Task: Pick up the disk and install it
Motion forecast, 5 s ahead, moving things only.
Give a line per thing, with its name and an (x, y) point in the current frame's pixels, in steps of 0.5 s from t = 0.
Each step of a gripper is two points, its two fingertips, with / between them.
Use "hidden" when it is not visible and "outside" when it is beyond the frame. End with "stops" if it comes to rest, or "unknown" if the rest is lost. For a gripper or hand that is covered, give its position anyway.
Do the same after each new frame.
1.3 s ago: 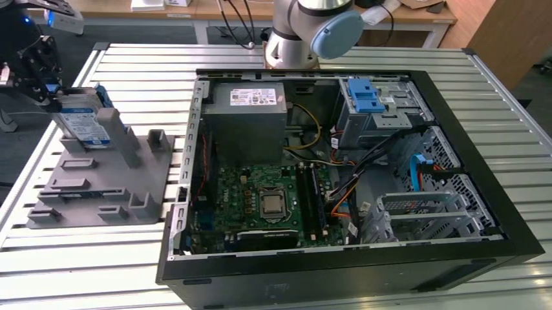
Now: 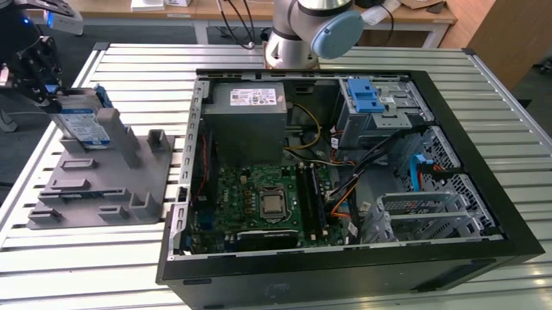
gripper: (61, 103)/(55, 114) (61, 103)/(55, 114) (62, 103)/(55, 113) (62, 103)/(55, 114) (61, 103)/(55, 114) (61, 103)/(55, 114) (62, 101)/(54, 115) (61, 103)/(55, 114) (61, 103)/(55, 113) (58, 99)/(52, 110) (54, 93)/(47, 103)

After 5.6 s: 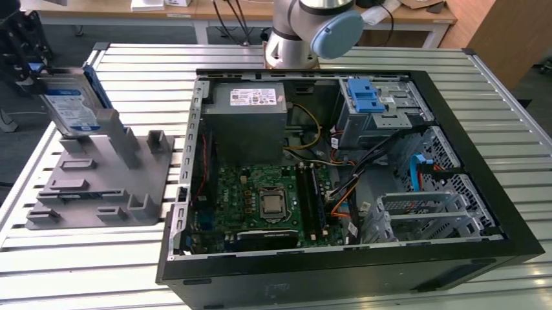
hard disk in blue caddy: (76, 103) (71, 95) (66, 87) (60, 78) (55, 69) (50, 60) (45, 52) (41, 44) (36, 36) (40, 34) (46, 34)
gripper: (47, 83)/(40, 94) (41, 75)/(34, 86) (36, 67)/(28, 78) (30, 58)/(21, 69) (23, 49)/(14, 59) (15, 38)/(5, 48) (7, 26)/outside outside outside outside outside

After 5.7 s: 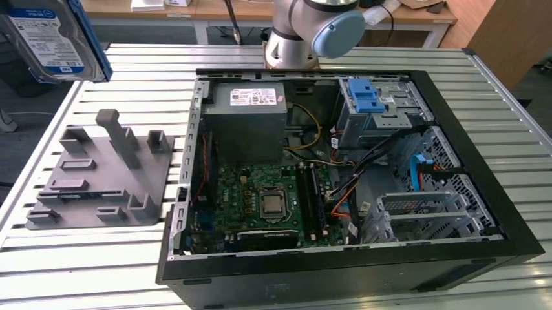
hard disk in blue caddy: (54, 34) (67, 34) (80, 34) (90, 33) (96, 33) (102, 32) (102, 31) (102, 34) (107, 37) (122, 37) (137, 37)
gripper: (16, 5)/(6, 15) (31, 5)/(21, 15) (45, 5)/(36, 15) (60, 6)/(51, 15) (69, 6)/(61, 16) (69, 4)/(61, 14) (66, 0)/(58, 10) (63, 5)/(54, 15) (70, 7)/(62, 17) (88, 7)/(80, 17) (106, 8)/(99, 18)

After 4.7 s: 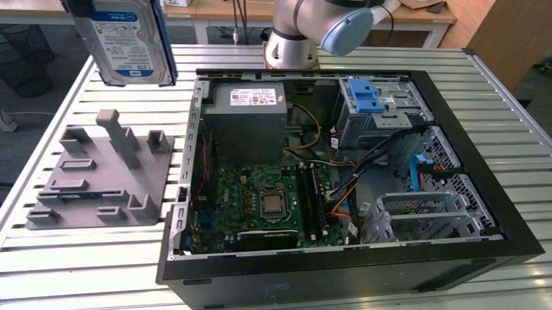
hard disk in blue caddy: (129, 37) (142, 37) (162, 37) (192, 38) (204, 38) (210, 40) (215, 42) (219, 45) (223, 48) (227, 52) (238, 54)
gripper: (95, 7)/(88, 17) (113, 8)/(106, 18) (134, 8)/(129, 18) (163, 9)/(159, 19) (178, 9)/(175, 19) (186, 10)/(184, 20) (186, 14)/(183, 24) (185, 19)/(182, 29) (189, 22)/(186, 33) (200, 24)/(198, 35) (214, 25)/(212, 36)

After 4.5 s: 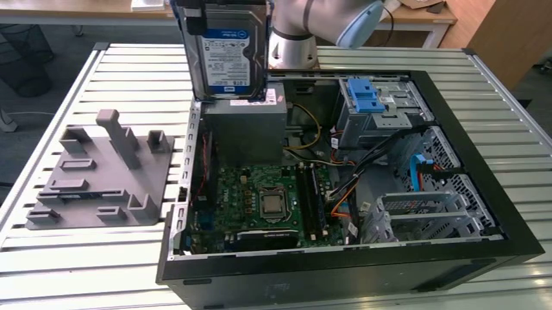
hard disk in blue caddy: (227, 52) (238, 54) (249, 55) (260, 57) (270, 59) (276, 63) (280, 68) (285, 73) (289, 78) stops
gripper: (200, 24)/(198, 35) (214, 25)/(212, 36) (230, 26)/(229, 37) (244, 26)/(244, 38) (247, 31)/(247, 43) (247, 40)/(247, 52) (248, 48)/(248, 61) (253, 51)/(254, 65) (263, 53)/(264, 66) stops

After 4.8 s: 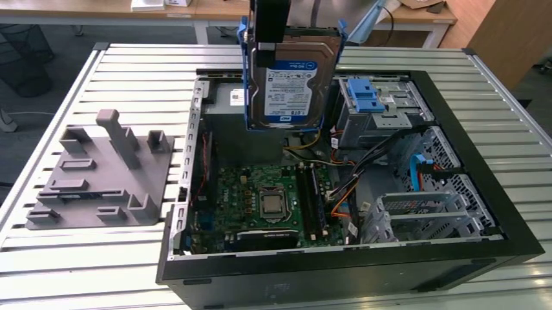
hard disk in blue caddy: (290, 79) (290, 79) (290, 82) (292, 90) (294, 97) (295, 104) (306, 110) (320, 114) (326, 123) (336, 128) (348, 132)
gripper: (263, 53)/(264, 66) (263, 53)/(264, 66) (263, 53)/(264, 67) (264, 57)/(265, 71) (264, 66)/(265, 81) (265, 76)/(266, 92) (275, 83)/(276, 100) (291, 86)/(294, 103) (297, 94)/(300, 111) (300, 103)/(303, 121) (312, 107)/(316, 127)

